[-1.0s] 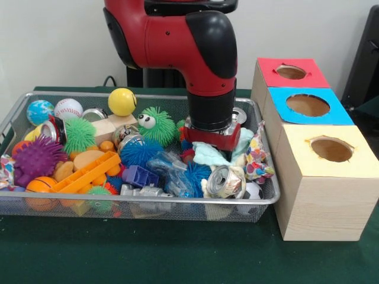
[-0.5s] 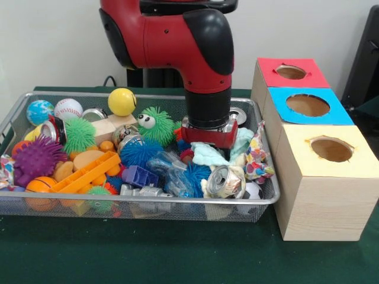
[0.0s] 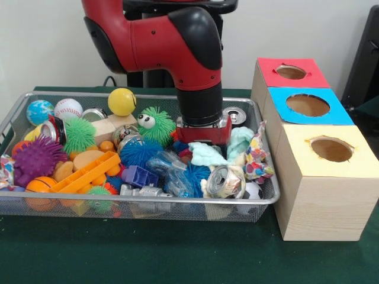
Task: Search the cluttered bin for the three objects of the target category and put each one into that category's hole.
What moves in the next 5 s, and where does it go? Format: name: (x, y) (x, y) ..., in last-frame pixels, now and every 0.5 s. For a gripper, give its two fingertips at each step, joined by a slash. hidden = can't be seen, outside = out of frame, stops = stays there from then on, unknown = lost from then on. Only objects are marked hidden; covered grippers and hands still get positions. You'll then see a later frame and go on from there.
mint green cloth: (221, 149) (218, 149) (206, 147) (201, 146) (198, 143) (170, 106) (154, 91) (152, 97) (157, 117) (158, 119) (158, 120)
polka dot cloth: hidden hidden hidden hidden (181, 145) (171, 117) (158, 98) (161, 106) (175, 109) stops
crushed clear plastic bottle: hidden hidden (207, 133) (201, 130) (203, 124) (206, 105) (210, 113) (211, 117) (215, 133) stops
gripper: (219, 170)/(200, 170) (215, 168)/(195, 169) (185, 163)/(185, 163) (179, 162)/(179, 162) (178, 142)/(178, 142) (157, 66)/(157, 66) (148, 63)/(148, 63) (156, 68)/(154, 68) (165, 74)/(146, 74) (161, 82)/(142, 82) (134, 98)/(114, 98)

